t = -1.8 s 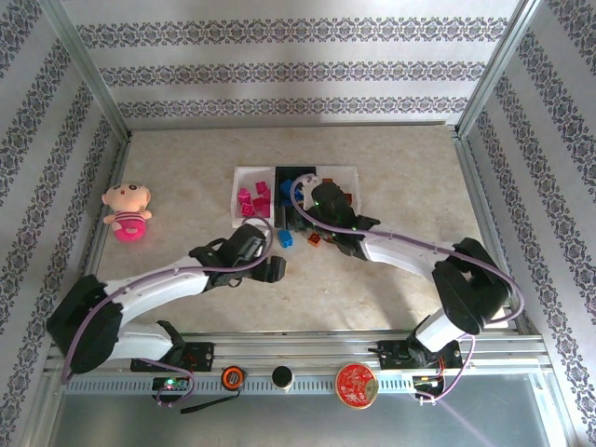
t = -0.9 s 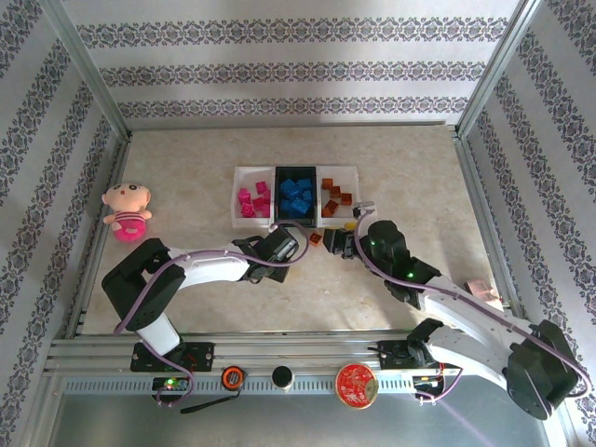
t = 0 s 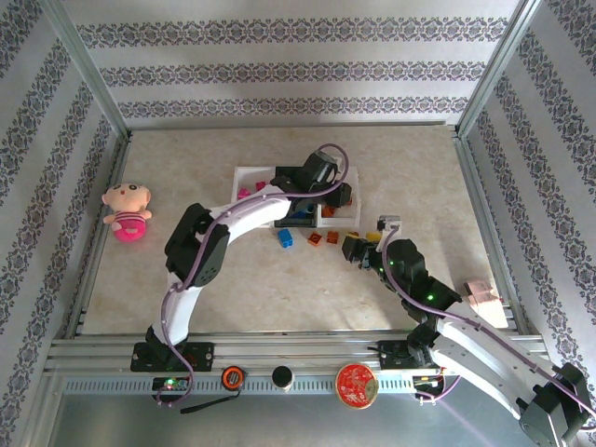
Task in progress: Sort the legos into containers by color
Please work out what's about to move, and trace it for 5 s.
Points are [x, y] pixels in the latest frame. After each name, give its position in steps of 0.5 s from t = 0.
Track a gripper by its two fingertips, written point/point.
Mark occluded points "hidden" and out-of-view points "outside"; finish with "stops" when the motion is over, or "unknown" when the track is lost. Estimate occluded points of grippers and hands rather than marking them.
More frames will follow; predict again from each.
orange lego brick: [353, 237] [353, 237] hidden hidden hidden hidden hidden [331, 193] stops
robot's left gripper: [338, 191]/[346, 193] [336, 185]/[353, 186] [305, 191]/[332, 194] [268, 232]/[296, 235] [253, 245]/[282, 246] [248, 245]/[277, 245] [248, 244]/[277, 244] [248, 244]/[276, 245] [247, 245]/[276, 245] [247, 248]/[276, 248] [246, 250]/[275, 249]
robot's right gripper: [346, 236]/[366, 235] [345, 242]/[365, 242] [349, 241]/[368, 243] [346, 237]/[363, 240] [350, 236]/[358, 238] [336, 206]/[344, 206] [329, 187]/[344, 188] [330, 191]/[350, 192] [325, 235]/[344, 234] [324, 241]/[341, 241] [327, 234]/[339, 235]

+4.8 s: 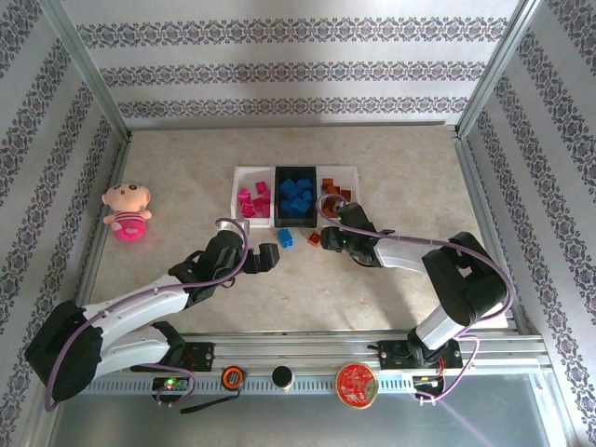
blue lego brick: [285, 238] [285, 238] [285, 238] [285, 238] [285, 238] hidden hidden [288, 237] hidden [303, 180] [304, 180]
robot's left gripper: [246, 249]/[275, 249] [246, 250]/[275, 250] [246, 252]/[275, 251] [247, 252]/[275, 252] [262, 237]/[289, 240] [275, 240]/[297, 244] [278, 239]/[291, 242] [287, 237]/[296, 239] [292, 192]/[301, 192] [284, 184]/[306, 183] [255, 208]/[285, 209]
robot's right gripper: [326, 236]/[341, 237] [331, 237]/[340, 237] [330, 212]/[338, 212] [328, 193]/[338, 194] [326, 190]/[344, 191] [338, 205]/[357, 207] [341, 210]/[360, 212] [342, 221]/[361, 222] [337, 237]/[355, 237] [333, 244]/[353, 244] [312, 240]/[332, 240]

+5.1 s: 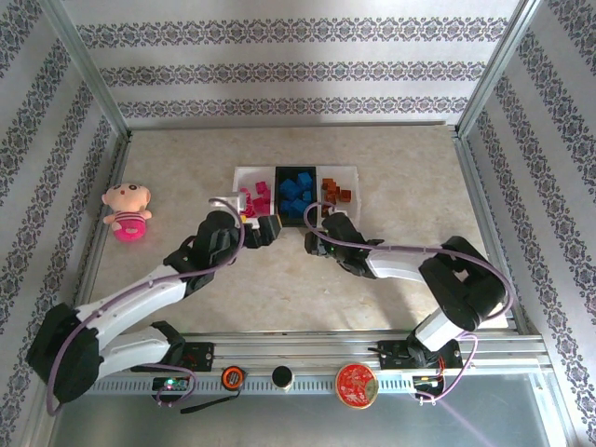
robot's left gripper: [247, 218]/[276, 218] [228, 233]/[256, 231] [224, 235]/[252, 232] [221, 239]/[251, 236] [220, 241]/[249, 238] [211, 229]/[243, 225] [187, 202]/[221, 198] [172, 209]/[205, 208] stops
robot's right gripper: [310, 239]/[330, 240] [308, 236]/[325, 236] [318, 241]/[328, 241] [346, 201]/[355, 203] [335, 184]/[352, 186] [340, 181]/[371, 185] [350, 195]/[382, 199] [356, 195]/[389, 200] [364, 203]/[397, 207] [398, 203]/[431, 209] [388, 205]/[420, 206]

